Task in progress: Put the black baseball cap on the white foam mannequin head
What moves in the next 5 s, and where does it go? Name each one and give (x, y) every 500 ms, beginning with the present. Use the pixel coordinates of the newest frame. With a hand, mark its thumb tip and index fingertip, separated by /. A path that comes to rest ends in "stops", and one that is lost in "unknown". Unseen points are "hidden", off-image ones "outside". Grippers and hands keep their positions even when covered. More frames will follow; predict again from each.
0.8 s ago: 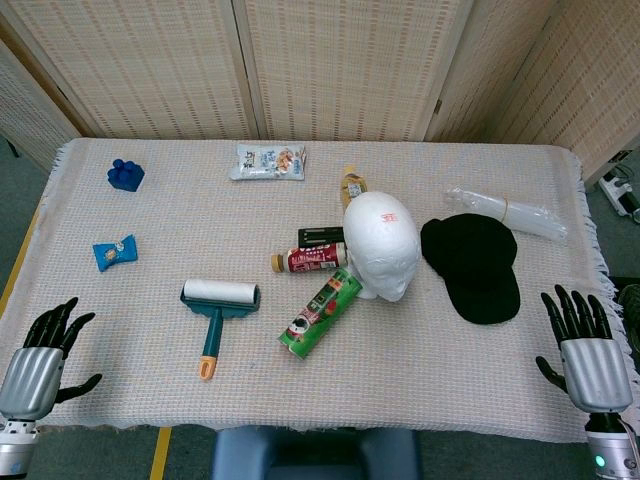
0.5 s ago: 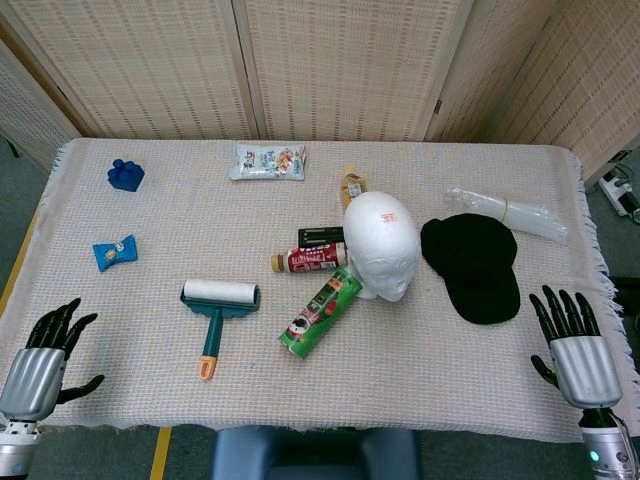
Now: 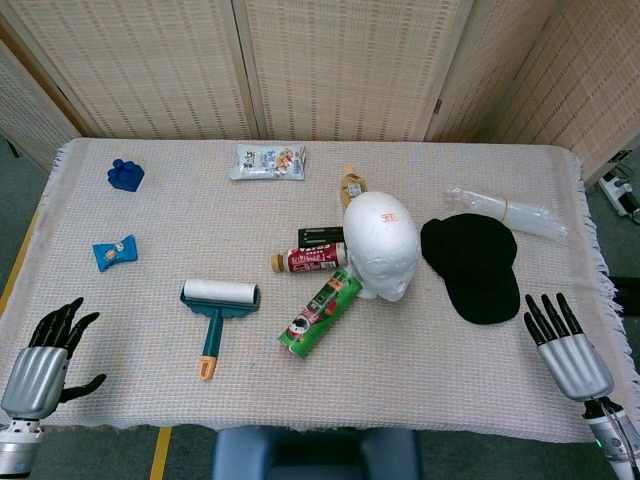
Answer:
black baseball cap: (473, 264) (473, 264) (473, 264) (472, 262) (471, 261) (471, 260) (469, 256) (470, 250) (473, 244) (479, 239) (490, 242)
left robot hand: (106, 376)/(99, 314) (100, 370)/(92, 309) (93, 365)/(81, 304) (90, 363)/(78, 303) (87, 361)/(75, 303) (84, 358)/(72, 302) (78, 354)/(65, 299) (73, 352)/(59, 297) stops
right robot hand: (533, 338)/(525, 313) (497, 314)/(493, 294) (478, 304)/(470, 291) (474, 297)/(466, 287) (472, 292)/(465, 284) (472, 288)/(466, 283) (471, 283)/(466, 277) (480, 277)/(475, 271) (495, 268)/(490, 264) (510, 261)/(506, 258) (536, 254)/(533, 248)

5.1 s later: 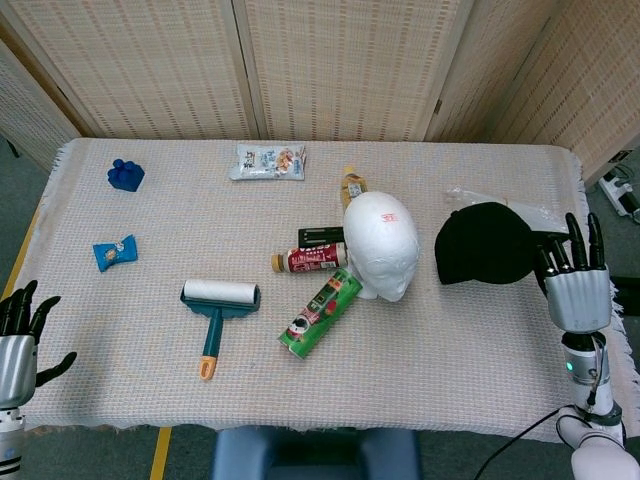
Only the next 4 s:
black baseball cap: (493, 243) (494, 205) (457, 153) (404, 142) (389, 172) (396, 209) (396, 241) (396, 248) (396, 249)
left robot hand: (76, 353)/(60, 297) (74, 352)/(56, 296) (71, 351)/(55, 295) (69, 347)/(51, 292) (65, 346)/(46, 291) (66, 347)/(47, 291) (66, 348)/(47, 291) (68, 350)/(48, 293) (70, 351)/(52, 294)
right robot hand: (542, 252)/(539, 246) (550, 223)/(548, 216) (522, 169)/(521, 161) (466, 148)/(464, 140) (452, 181)/(447, 173) (456, 232)/(452, 225) (446, 273)/(440, 267) (440, 289)/(435, 270) (470, 314)/(472, 278)

